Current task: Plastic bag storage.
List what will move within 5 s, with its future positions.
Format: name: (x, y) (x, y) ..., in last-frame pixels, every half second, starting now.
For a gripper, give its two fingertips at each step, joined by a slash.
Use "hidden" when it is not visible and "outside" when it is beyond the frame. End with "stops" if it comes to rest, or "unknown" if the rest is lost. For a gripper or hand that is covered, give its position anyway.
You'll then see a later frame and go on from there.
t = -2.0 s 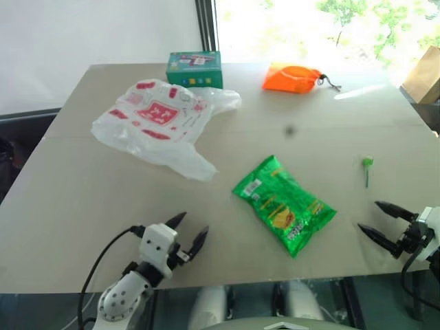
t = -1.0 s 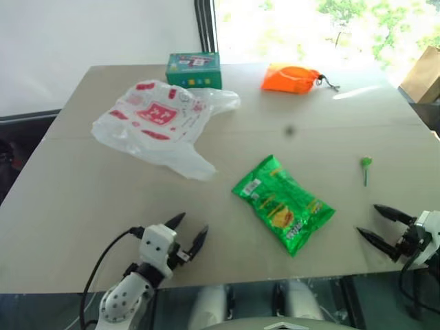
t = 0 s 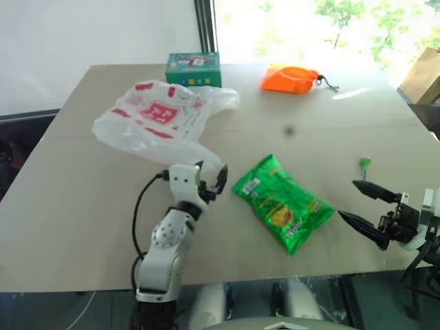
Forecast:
white plastic bag with red print: (161, 124) (162, 124) (161, 125) (160, 125) (161, 131) (160, 131) (159, 131) (170, 122) (221, 142) (214, 140) (193, 151)
green snack packet: (283, 204) (283, 204) (282, 204) (281, 203) (280, 203) (278, 207) (278, 205) (285, 195) (322, 177) (289, 188) (252, 158)
left gripper: (203, 161)/(227, 164) (200, 173)/(223, 177) (204, 173)/(220, 175) (207, 174)/(217, 174) (206, 186)/(210, 185) (188, 191)/(192, 190) (175, 194)/(179, 193) (213, 152)/(217, 152) (267, 199)/(269, 204) (244, 197)/(246, 201) (243, 217)/(245, 221)
right gripper: (338, 210)/(352, 181) (341, 211)/(356, 184) (335, 211)/(350, 186) (328, 212)/(343, 187) (314, 205)/(329, 184) (301, 209)/(313, 192) (293, 210)/(299, 203) (299, 204)/(302, 200) (338, 186)/(340, 183) (305, 192)/(309, 188) (267, 158)/(270, 155)

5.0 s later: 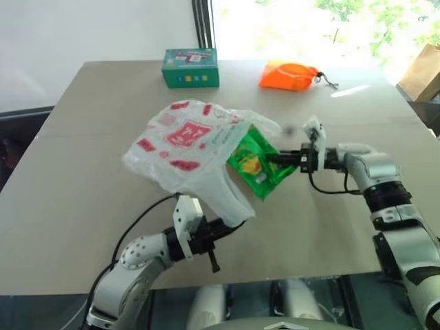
white plastic bag with red print: (193, 151) (159, 160) (153, 143) (140, 121) (146, 128) (157, 122) (154, 122) (156, 121) (162, 118) (167, 116) (171, 113)
green snack packet: (252, 158) (212, 146) (283, 123) (358, 117) (398, 92) (368, 100) (368, 107) (376, 110) (377, 108) stops
green lollipop: (362, 168) (362, 168) (362, 168) (366, 167) (352, 159) (367, 165) (367, 165) (367, 165) (366, 164) stops
left gripper: (243, 217)/(245, 221) (245, 209)/(247, 212) (227, 138)/(230, 139) (193, 56)/(197, 56) (257, 173)/(258, 176) (201, 90)/(229, 102) (204, 96)/(232, 117) (212, 98)/(216, 100) (216, 95)/(224, 101) (215, 96)/(228, 107) (214, 96)/(232, 113)
right gripper: (267, 158)/(270, 155) (226, 150)/(230, 147) (294, 129)/(296, 126) (366, 129)/(370, 124) (406, 109)/(410, 105) (376, 112)/(379, 107) (377, 121)/(380, 116) (384, 125)/(387, 120) (383, 123)/(387, 118) stops

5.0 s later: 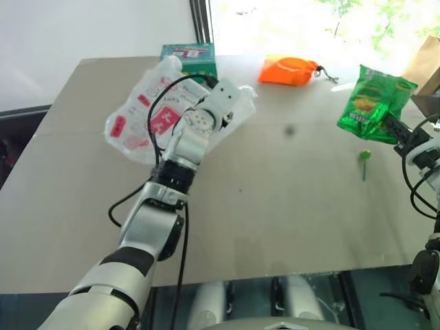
white plastic bag with red print: (171, 113) (170, 102) (169, 88) (255, 124) (225, 126) (216, 129) (213, 130) (214, 130) (216, 130) (215, 130) (212, 129)
green snack packet: (377, 106) (378, 104) (379, 102) (392, 98) (329, 144) (325, 150) (327, 154) (329, 152) (332, 150) (319, 151) (284, 159)
left gripper: (214, 96)/(232, 113) (212, 79)/(222, 88) (209, 55)/(213, 57) (252, 158)/(254, 164) (214, 151)/(217, 159) (161, 131)/(174, 154) (209, 172)/(221, 191) (224, 191)/(246, 207) (221, 189)/(252, 206) (225, 186)/(254, 200) (224, 183)/(239, 190)
right gripper: (383, 120)/(386, 115) (384, 119)/(388, 114) (386, 118)/(389, 113) (397, 114)/(401, 109) (347, 155)/(350, 151) (342, 159)/(345, 155) (344, 162)/(347, 158) (347, 161)/(349, 156) (349, 159)/(351, 155) (335, 160)/(338, 156) (299, 163)/(302, 159)

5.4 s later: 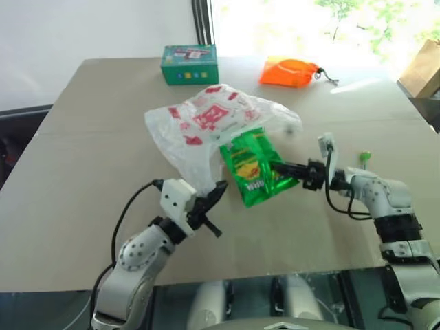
white plastic bag with red print: (210, 128) (202, 131) (197, 131) (198, 131) (196, 131) (192, 132) (184, 130) (186, 129) (190, 130) (192, 130) (203, 116)
green snack packet: (256, 166) (225, 127) (210, 126) (210, 127) (208, 128) (204, 129) (200, 128) (200, 127) (201, 126) (202, 125) (212, 116)
green lollipop: (365, 163) (361, 161) (362, 161) (363, 163) (359, 161) (302, 151) hidden hidden hidden hidden hidden
left gripper: (223, 181)/(228, 183) (231, 191)/(235, 194) (224, 184)/(228, 187) (222, 183)/(226, 185) (223, 179)/(227, 181) (224, 176)/(228, 178) (226, 175)/(230, 177) (227, 175)/(231, 178) (227, 177)/(231, 179) (227, 177)/(231, 179) (208, 147)/(212, 149)
right gripper: (269, 166)/(272, 162) (236, 135)/(239, 131) (265, 159)/(273, 150) (343, 169)/(359, 162) (360, 171)/(366, 168) (307, 161)/(310, 158) (221, 125)/(227, 116) (221, 121)/(230, 109) (243, 126)/(256, 113) (263, 132)/(278, 118) (289, 101)/(293, 98)

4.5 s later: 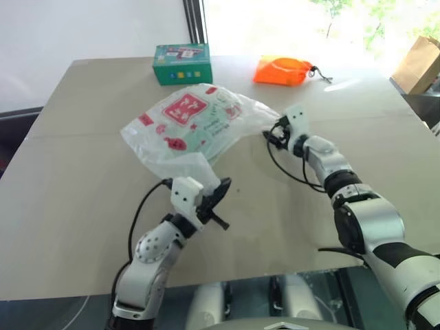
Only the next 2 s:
white plastic bag with red print: (192, 130) (203, 116) (247, 47) (242, 88) (258, 138)
green snack packet: (202, 125) (212, 116) (257, 74) (251, 100) (260, 122)
left gripper: (227, 177)/(231, 179) (208, 147)/(212, 149) (143, 0)/(147, 0) (169, 64)/(173, 67) (184, 192)/(210, 206)
right gripper: (263, 132)/(278, 118) (289, 101)/(293, 98) (346, 0)/(350, 0) (355, 69)/(358, 66) (318, 205)/(335, 188)

